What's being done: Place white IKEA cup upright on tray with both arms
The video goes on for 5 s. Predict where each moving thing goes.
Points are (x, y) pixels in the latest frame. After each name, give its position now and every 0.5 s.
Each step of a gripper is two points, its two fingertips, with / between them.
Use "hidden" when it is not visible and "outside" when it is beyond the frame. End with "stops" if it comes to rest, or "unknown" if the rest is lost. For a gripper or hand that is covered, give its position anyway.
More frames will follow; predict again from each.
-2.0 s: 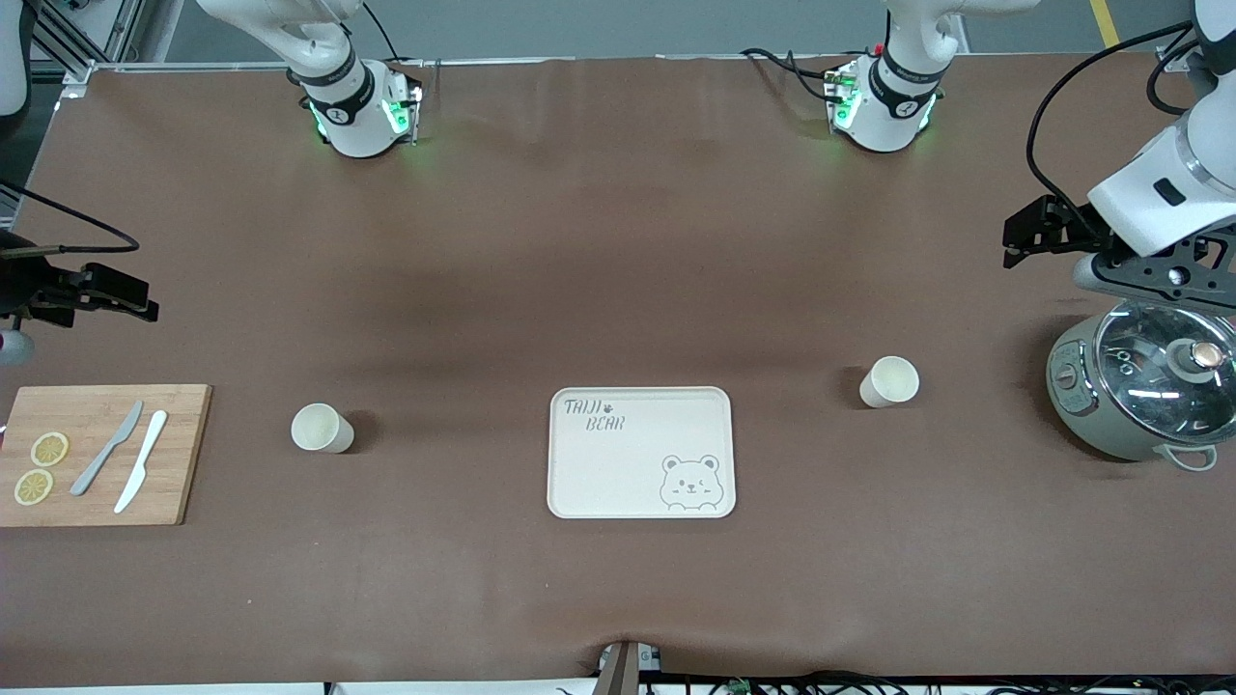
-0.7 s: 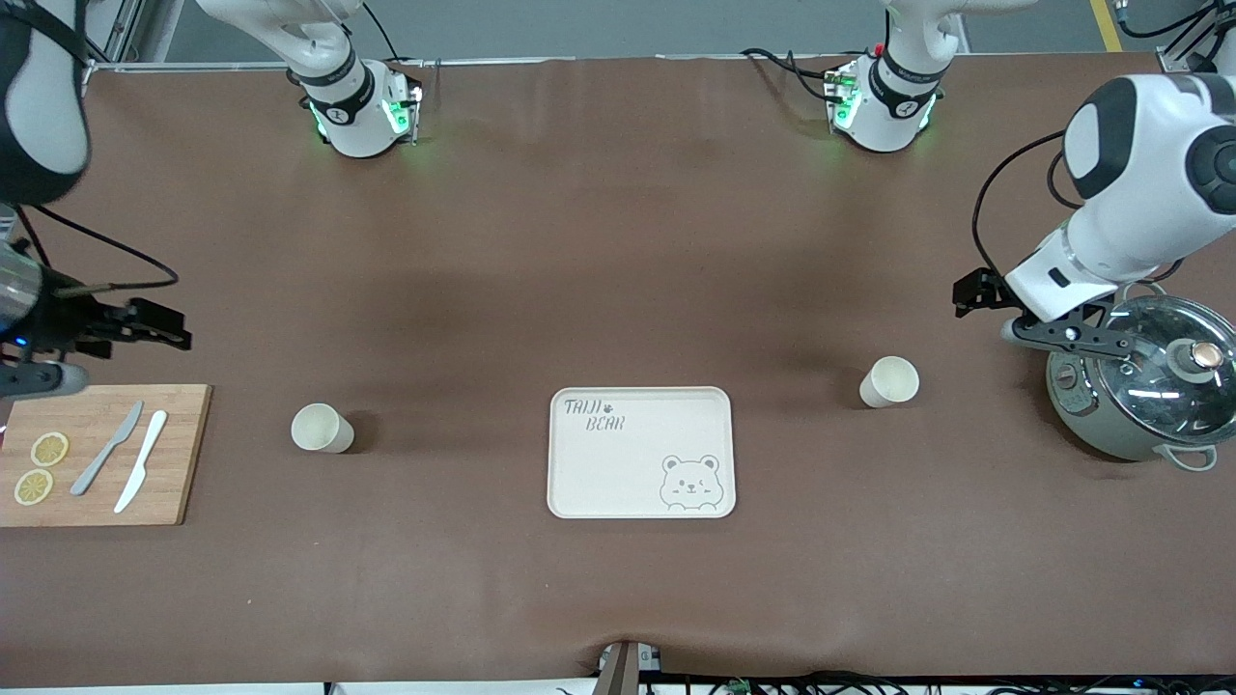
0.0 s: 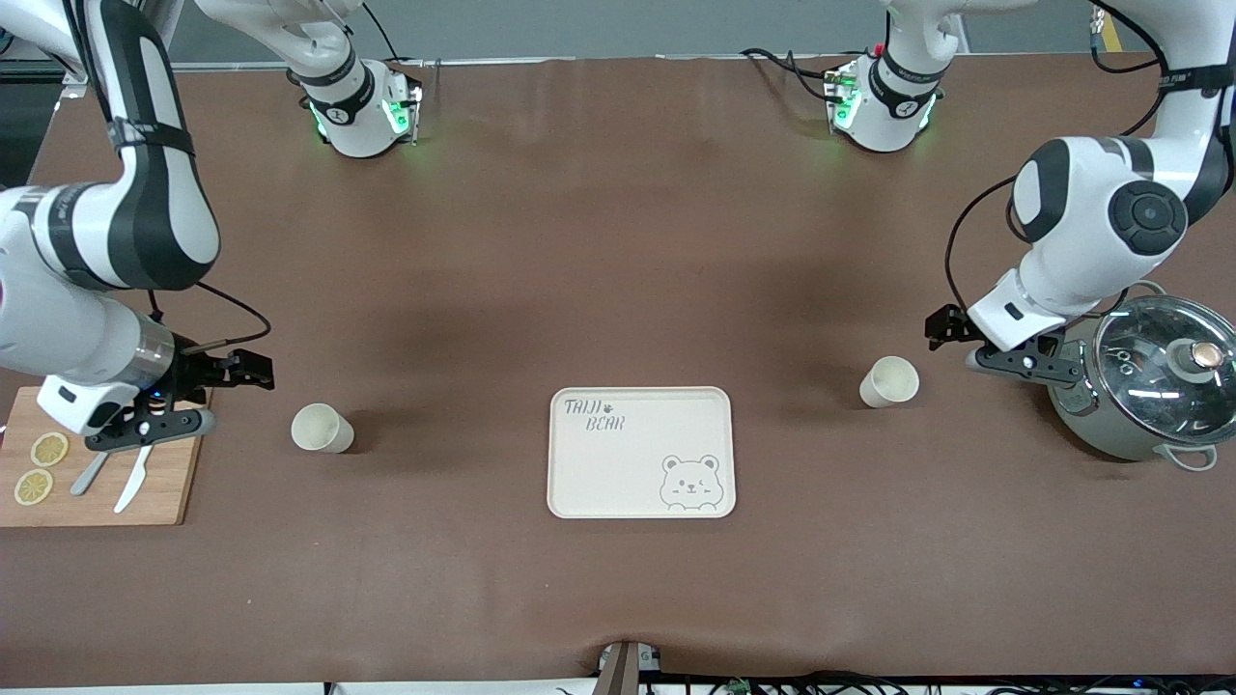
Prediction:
white cup: (321, 429) (321, 429) (321, 429) (321, 429) (321, 429) (321, 429) (321, 429) (321, 429) (321, 431) (321, 434) (362, 437)
white cup: (888, 382) (888, 382) (888, 382) (888, 382) (888, 382) (885, 373) (877, 382) (806, 398) (760, 399) (713, 401) (702, 402)
robot's left gripper: (933, 346)/(992, 357) (913, 375)/(970, 385) (891, 379)/(944, 389) (884, 379)/(936, 388) (882, 379)/(913, 382) (895, 381)/(897, 381) (888, 392)/(891, 392) (816, 406)/(819, 405) (744, 415)/(746, 415) (715, 409)/(717, 408) (706, 404)/(708, 403)
robot's right gripper: (207, 397)/(270, 383) (225, 426)/(282, 404) (244, 440)/(297, 417) (256, 450)/(307, 427) (266, 452)/(316, 430) (270, 455)/(319, 433) (270, 456)/(320, 434) (285, 453)/(315, 439) (303, 446)/(305, 445) (303, 447)/(305, 446) (316, 444)/(319, 443)

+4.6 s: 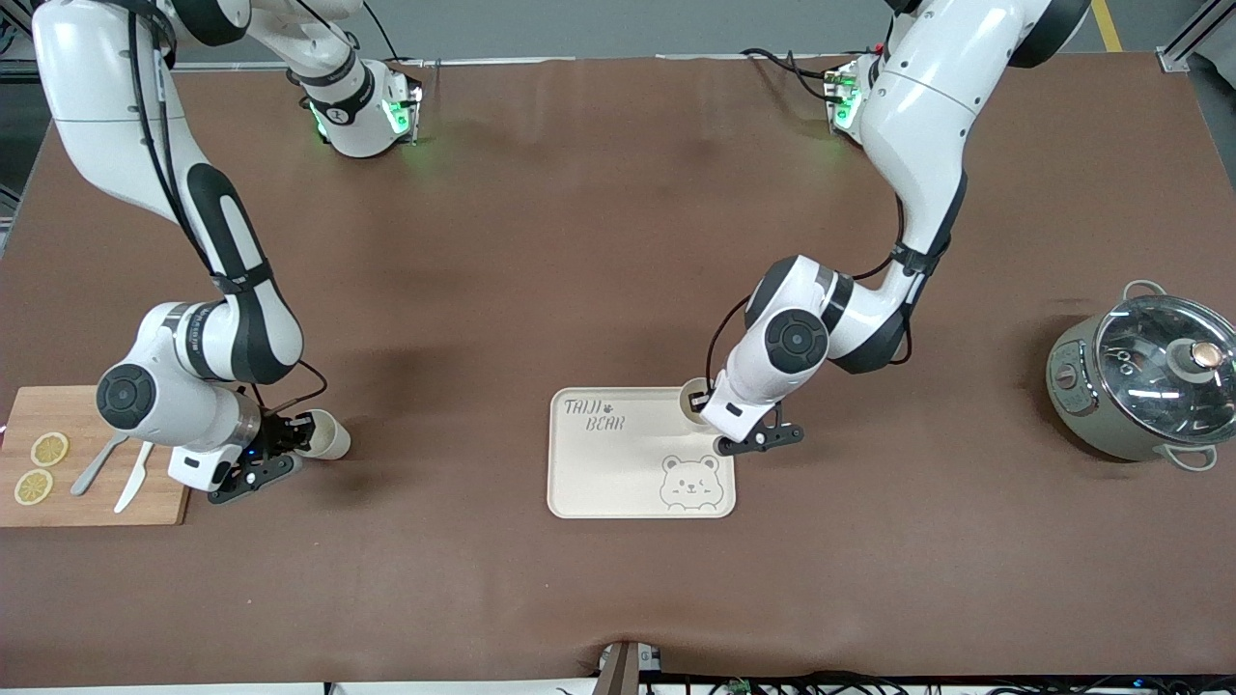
white cup: (321, 434) (371, 438) (421, 441) (480, 445) (534, 448) (558, 447) (582, 446) (599, 447) stops
robot's left gripper: (714, 408)/(716, 407) (706, 403)/(708, 403) (705, 405)/(707, 405) (689, 410)/(720, 402) (690, 407)/(740, 393) (724, 410)/(777, 393) (832, 441)/(887, 427) (906, 452)/(962, 441) (938, 453)/(996, 445) (981, 392)/(1052, 385) (985, 317)/(1065, 319)
robot's right gripper: (303, 447)/(305, 446) (317, 444)/(319, 444) (381, 447)/(383, 447) (464, 443)/(466, 443) (529, 445)/(531, 445) (578, 444)/(580, 445) (581, 443)/(583, 444) (583, 444)/(585, 444) (572, 443)/(593, 448) (550, 442)/(602, 453) (498, 408)/(558, 418)

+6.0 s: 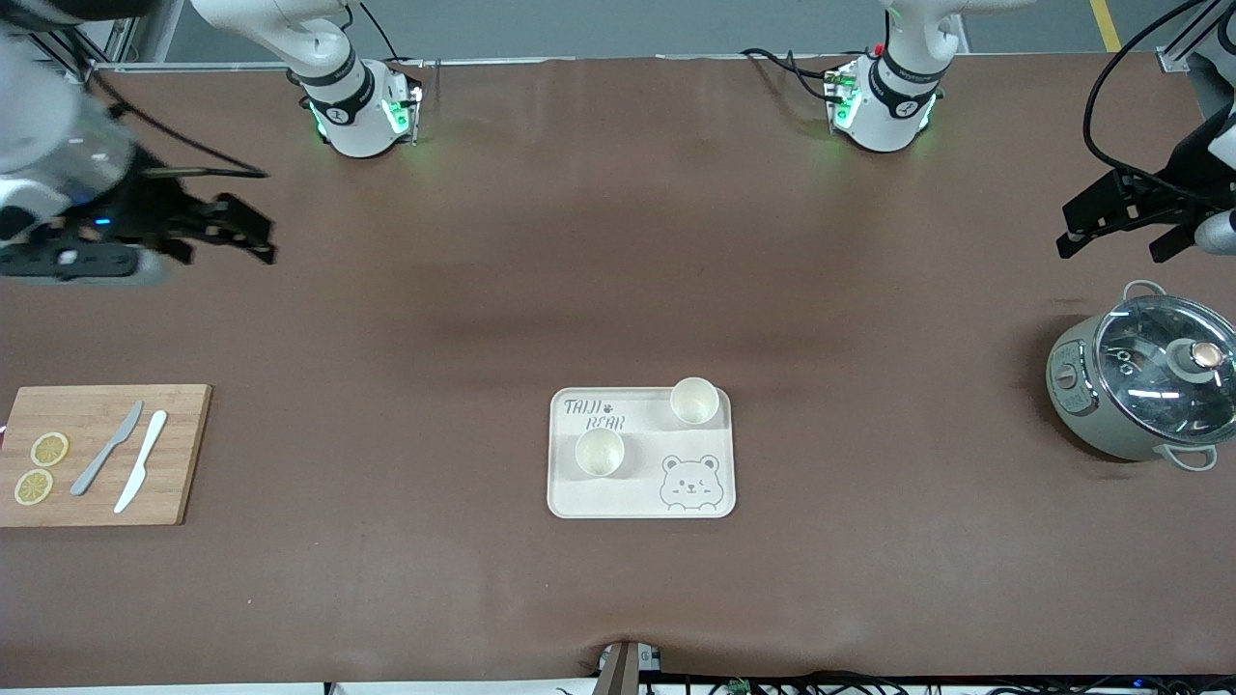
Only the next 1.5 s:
robot's right gripper: (195, 258)/(270, 257) (93, 271)/(173, 270) (77, 271)/(158, 270) (79, 271)/(159, 270)

